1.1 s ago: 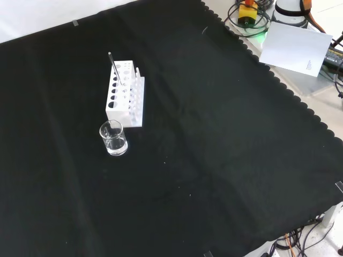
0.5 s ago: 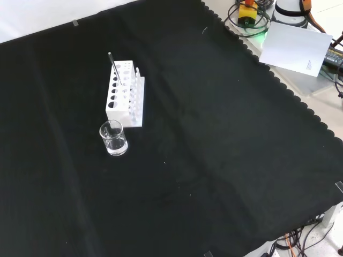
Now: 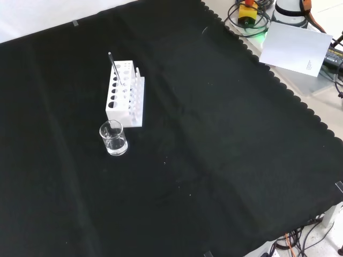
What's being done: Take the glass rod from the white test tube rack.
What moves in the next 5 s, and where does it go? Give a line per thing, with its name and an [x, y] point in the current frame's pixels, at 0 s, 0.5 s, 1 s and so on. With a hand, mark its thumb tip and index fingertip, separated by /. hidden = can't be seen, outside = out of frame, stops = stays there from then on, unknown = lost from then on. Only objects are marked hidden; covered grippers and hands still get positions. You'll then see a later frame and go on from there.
white robot hand: outside outside outside [121, 13]/[89, 7] [116, 25]/[87, 21] [110, 38]/[84, 35] [115, 44]/[90, 42] [119, 51]/[95, 50] [120, 58]/[98, 57] [119, 62]/[100, 61] [121, 63]/[105, 63]

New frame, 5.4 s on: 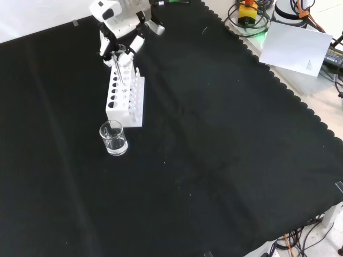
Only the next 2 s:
glass rod: [121, 80] [117, 75] [121, 70] [119, 57] [118, 44]
white robot hand: [122, 63]/[109, 64] [115, 57]/[105, 57] [123, 46]/[113, 46] [125, 31]/[114, 30] [126, 16]/[115, 14]

